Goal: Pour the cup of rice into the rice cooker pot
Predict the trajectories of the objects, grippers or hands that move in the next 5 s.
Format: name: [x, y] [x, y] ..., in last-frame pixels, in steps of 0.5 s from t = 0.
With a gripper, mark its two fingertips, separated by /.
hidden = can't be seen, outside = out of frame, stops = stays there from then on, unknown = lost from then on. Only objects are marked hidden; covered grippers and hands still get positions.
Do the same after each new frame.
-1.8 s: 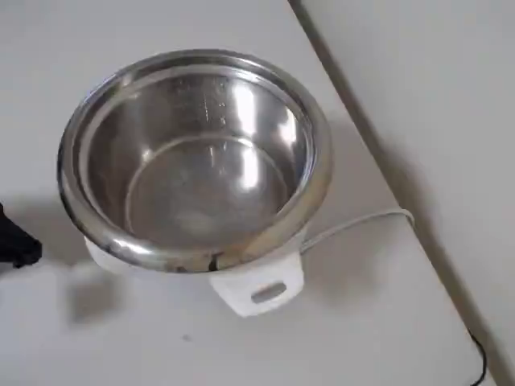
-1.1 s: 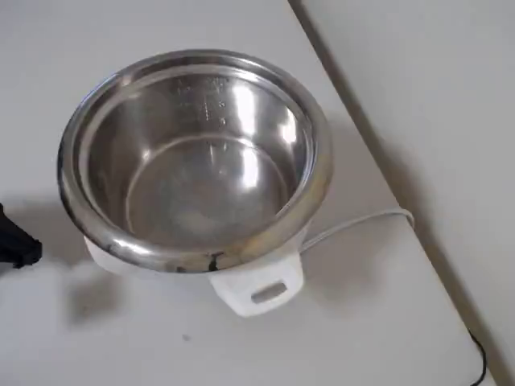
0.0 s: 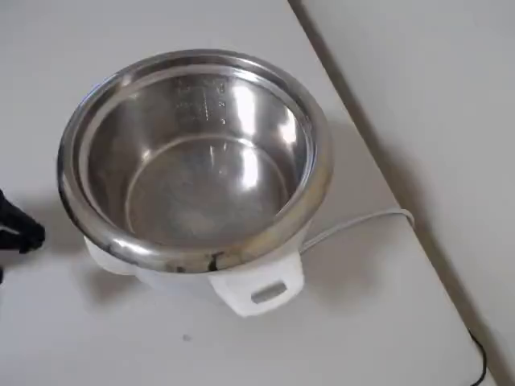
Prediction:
black robot gripper: [43, 232]/[39, 243] [35, 203]/[35, 213] [47, 173]/[49, 183] [64, 143]/[68, 152] [81, 124]/[93, 140] [97, 113]/[123, 143] [105, 113]/[132, 143] [110, 116]/[136, 143] [116, 119]/[141, 142] [112, 79]/[146, 103] [107, 29]/[150, 53]

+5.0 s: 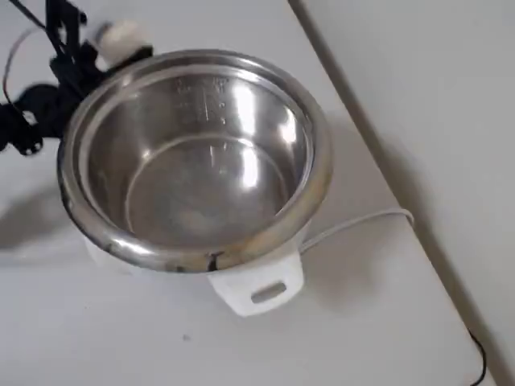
clear plastic cup: [122, 44] [140, 35] [158, 25] [174, 29] [187, 52] [200, 75] hidden hidden hidden hidden hidden
white rice: [124, 44] [141, 34] [158, 24] [175, 45] [193, 113] [210, 181] [208, 189] [206, 197] stops
black robot gripper: [107, 29]/[150, 53] [129, 18]/[164, 55] [152, 7]/[178, 57] [175, 11]/[191, 65] [201, 39]/[201, 80] [226, 68]/[211, 95] outside outside outside outside [121, 110]/[146, 134]

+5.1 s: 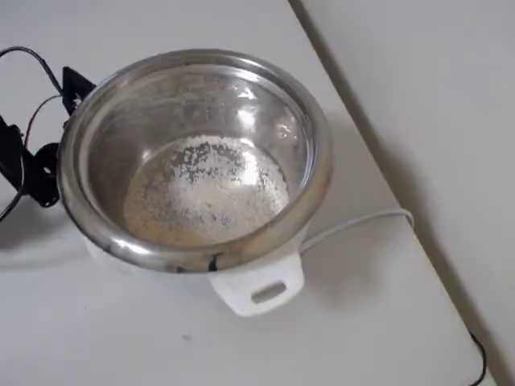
black robot gripper: [121, 110]/[146, 134] [118, 108]/[145, 139] [109, 107]/[133, 137] [93, 114]/[111, 136] [66, 146]/[77, 162] [40, 177]/[44, 189] [27, 200]/[27, 208] [36, 208]/[34, 217] [44, 216]/[41, 226] [47, 220]/[43, 229] [47, 220]/[43, 229]

